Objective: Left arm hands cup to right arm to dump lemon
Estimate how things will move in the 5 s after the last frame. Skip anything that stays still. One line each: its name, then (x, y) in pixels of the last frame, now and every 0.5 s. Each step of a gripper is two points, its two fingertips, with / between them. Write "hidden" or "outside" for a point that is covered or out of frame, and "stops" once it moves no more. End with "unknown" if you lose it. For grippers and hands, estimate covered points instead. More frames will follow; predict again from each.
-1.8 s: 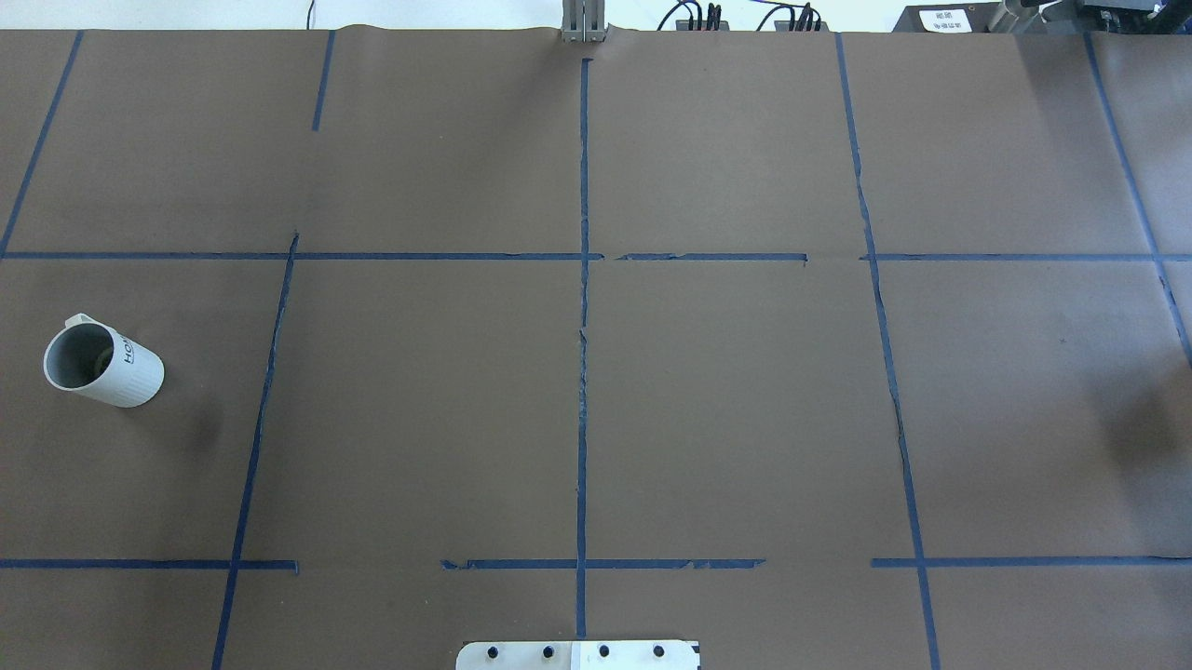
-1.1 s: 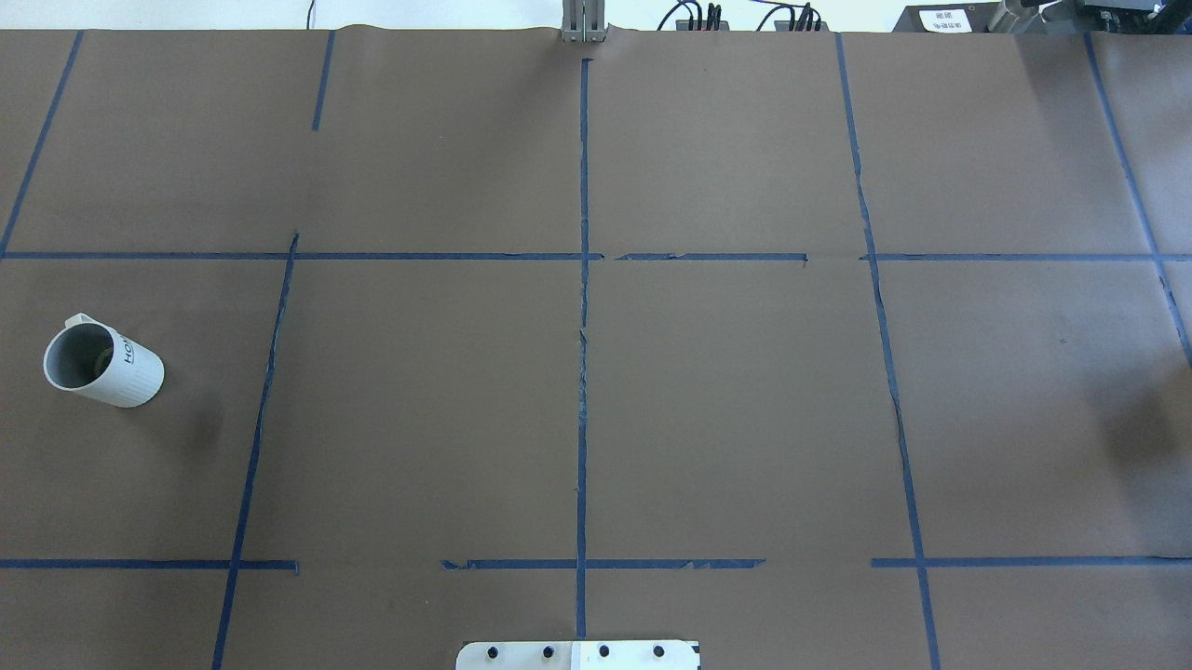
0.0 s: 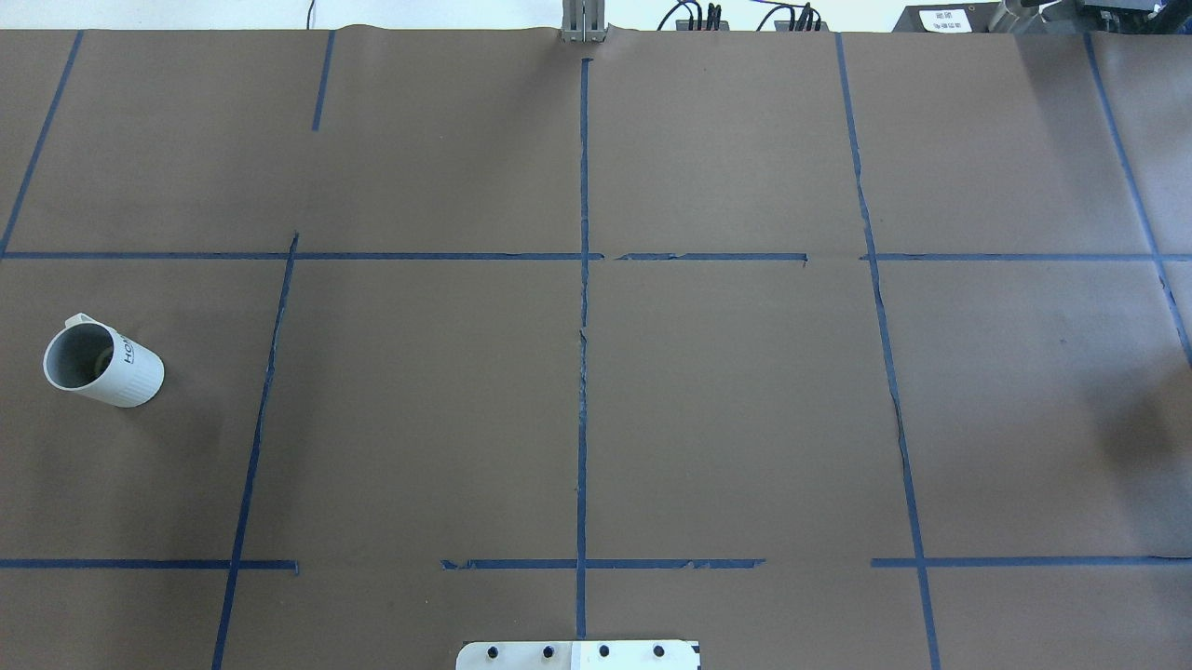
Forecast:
white mug: (104, 363) (104, 363) (104, 363) (104, 363) (103, 363) (110, 372) (164, 323) (235, 262) (285, 221) (317, 211) (380, 205)
robot's left gripper: outside outside outside/(59, 350) (0, 381)/(75, 368) (39, 379)/(58, 376) (58, 376)/(61, 375) (103, 331)/(106, 330) (191, 259)/(194, 258) (235, 228)/(238, 227) (264, 219)/(267, 217) (336, 215)/(338, 213)
robot's right gripper: outside outside outside outside outside outside outside (1153, 244)/outside (1078, 207)/(1129, 165) (1000, 194)/(1049, 151) (812, 217)/(863, 174)

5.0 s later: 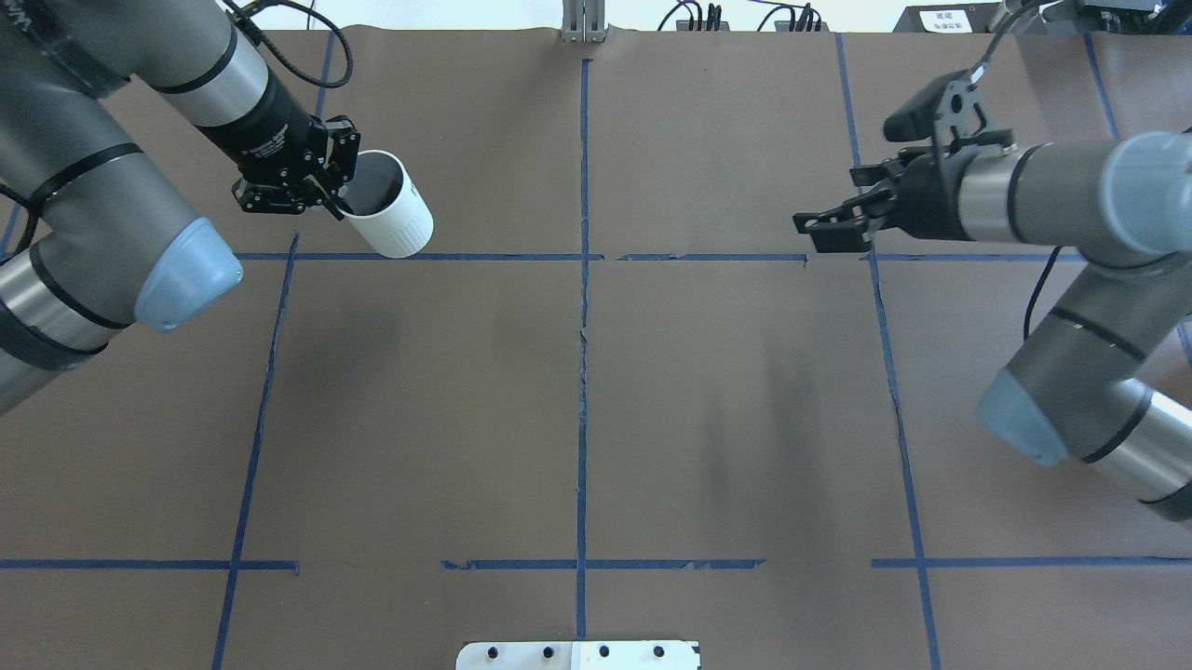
white mug: (385, 203) (450, 210) (515, 218) (560, 229) (581, 246) (602, 262) (606, 262) (607, 263) (605, 264) (608, 266) (626, 249)
yellow lemon: hidden hidden hidden hidden hidden (607, 272) (609, 272) (609, 273) (609, 277) (613, 280) (632, 264)
robot's left gripper: (342, 213)/(345, 211) (419, 202)/(421, 200) (481, 217)/(483, 215) (526, 245)/(529, 243) (551, 270)/(554, 268) (563, 279)/(566, 277) (568, 277)/(571, 275) (572, 279)/(575, 277) (564, 291)/(585, 275) (489, 256)/(561, 196) (362, 252)/(435, 212)
robot's right gripper: (794, 222)/(846, 178) (620, 282)/(680, 235) (583, 303)/(645, 256) (580, 307)/(641, 259) (580, 307)/(641, 259) (580, 308)/(641, 259) (581, 306)/(640, 260) (580, 307)/(640, 259) (579, 303)/(634, 259) (584, 306)/(638, 263) (601, 290)/(656, 248)

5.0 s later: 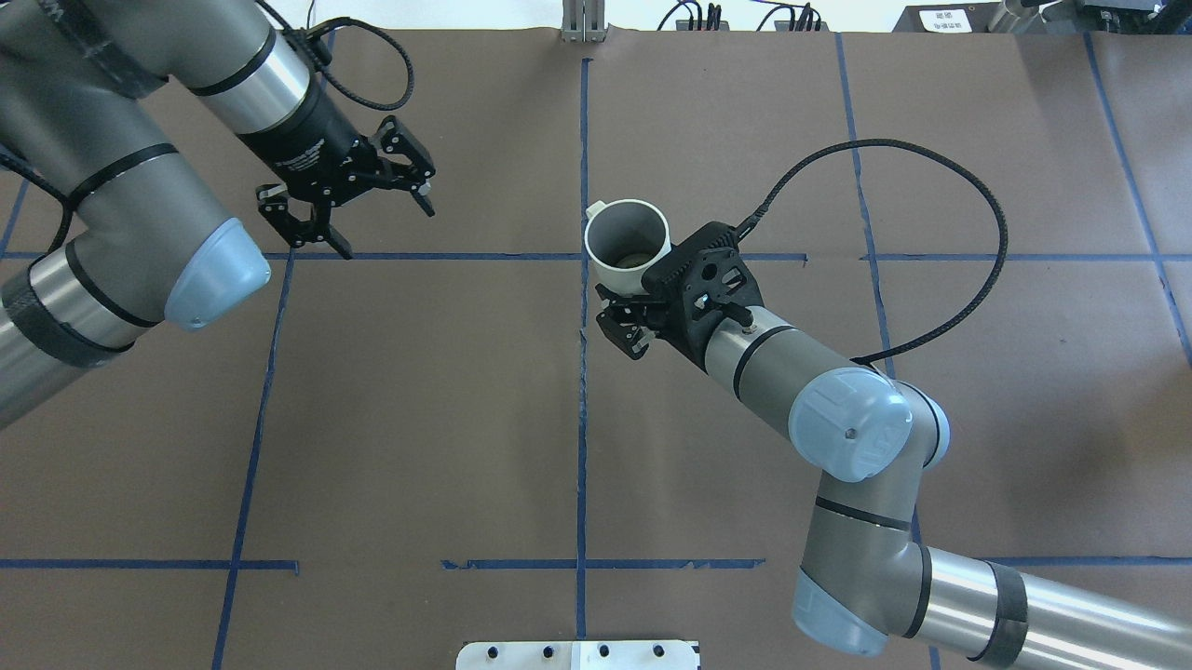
white mug: (628, 247) (738, 209) hidden hidden hidden hidden hidden hidden hidden hidden hidden
robot's left gripper: (350, 253)/(424, 215) (180, 250)/(253, 253) (80, 248)/(150, 264) stops
robot's right gripper: (606, 286)/(661, 246) (713, 240)/(772, 209) (902, 240)/(961, 208) (1099, 305)/(1150, 272) outside outside outside outside outside outside outside

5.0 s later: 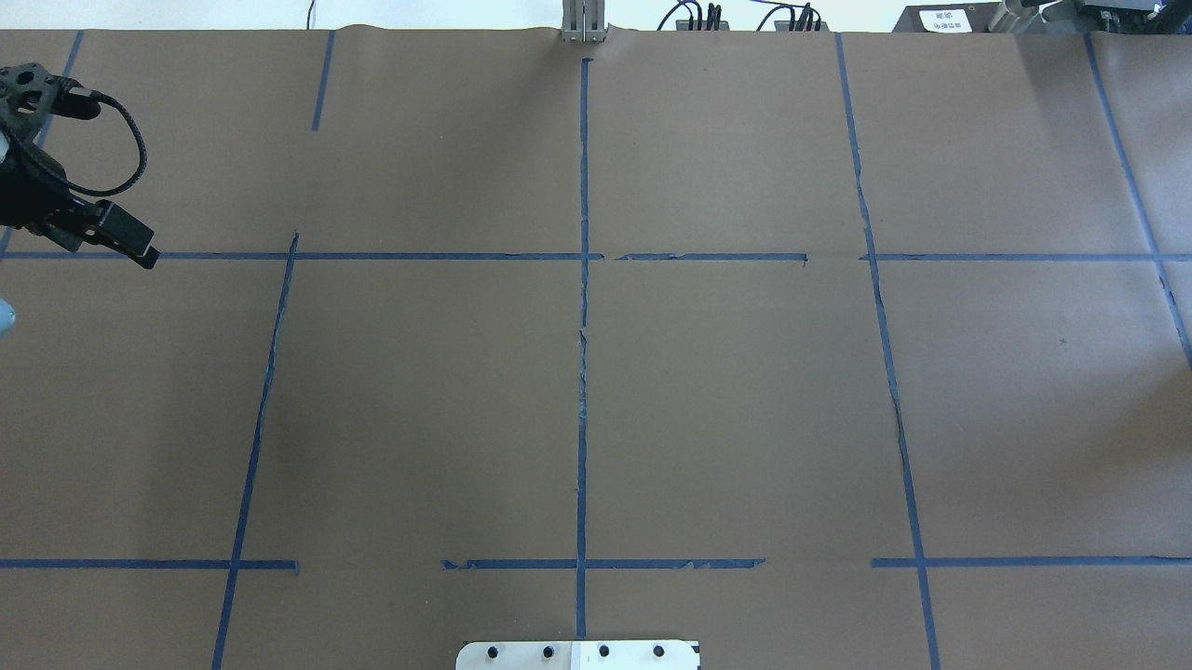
white mug: hidden hidden hidden hidden hidden hidden hidden (1054, 119) (824, 156) (673, 176) (637, 199)
robot's left gripper: (81, 245)/(151, 261) (80, 246)/(151, 262) (80, 247)/(150, 263) (80, 248)/(150, 263) (77, 248)/(148, 264) (75, 249)/(146, 264) (78, 249)/(150, 262) (138, 248)/(211, 256) (234, 237)/(306, 240) (341, 236)/(417, 221) (452, 211)/(528, 180)
robot's right gripper: outside outside outside outside outside outside outside (994, 158)/(1043, 134) (777, 190)/(830, 166) (644, 207)/(701, 182) (583, 238)/(641, 212)

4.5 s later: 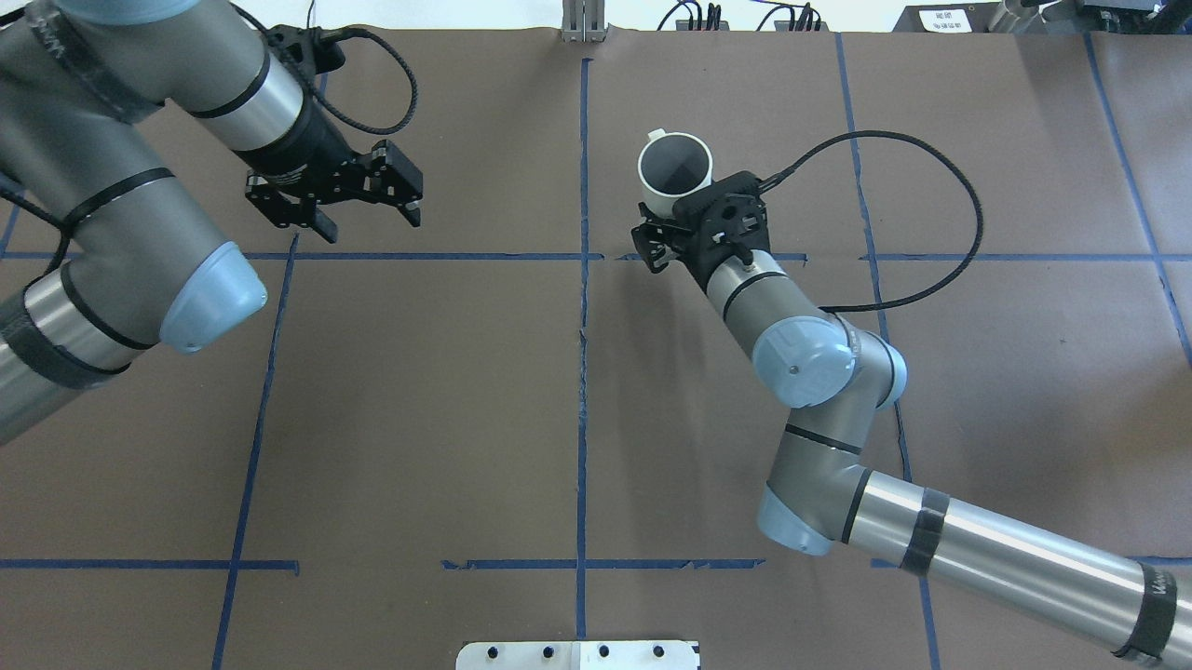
white mug: (674, 175) (638, 198) (602, 221) (581, 234) (577, 237) (572, 240) (571, 242) (573, 243) (575, 244) (573, 244) (555, 214)
robot's left gripper: (337, 237)/(413, 222) (450, 212)/(525, 181) (486, 232)/(561, 201) (499, 256)/(567, 228) (507, 256)/(560, 234) (521, 256)/(561, 238) (525, 262)/(561, 246) (541, 261)/(549, 257) (543, 260)/(546, 259) (539, 262)/(542, 260) (524, 235)/(528, 234)
robot's right gripper: (647, 206)/(704, 182) (584, 236)/(642, 210) (567, 257)/(625, 231) (563, 258)/(621, 231) (560, 259)/(618, 233) (552, 266)/(610, 239) (550, 268)/(609, 241) (551, 268)/(610, 241) (554, 287)/(619, 257) stops

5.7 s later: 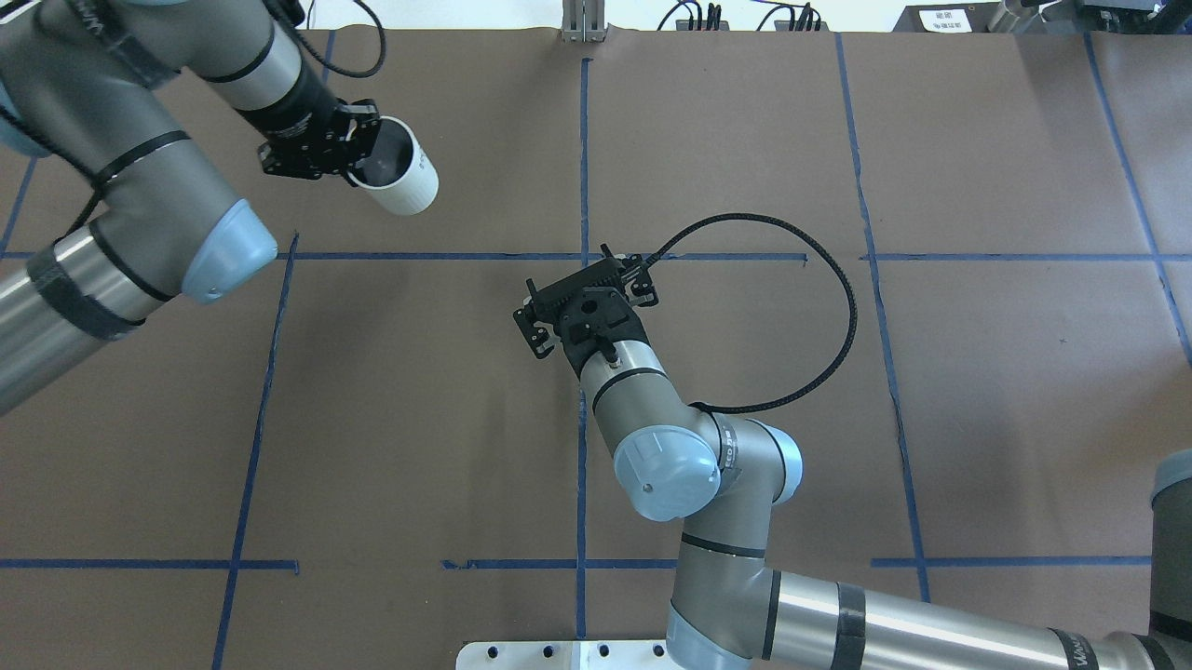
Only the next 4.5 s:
white mug: (395, 166) (263, 203) (141, 250) (81, 297) (74, 318) (90, 330) (101, 339) stops
robot's left gripper: (364, 178)/(368, 177) (232, 206)/(236, 205) (92, 248)/(96, 248) (27, 302)/(31, 302) (28, 317)/(31, 317) (45, 326)/(49, 326) (59, 342)/(64, 342) (46, 342)/(70, 342) outside/(43, 310) outside
robot's right gripper: (536, 282)/(602, 251) (551, 251)/(615, 219) (656, 208)/(723, 182) (820, 162)/(892, 141) (911, 156)/(983, 140) (928, 151)/(1000, 136) (928, 152)/(1001, 136) (933, 156)/(1006, 141) (999, 182)/(1072, 163) (1166, 215)/outside

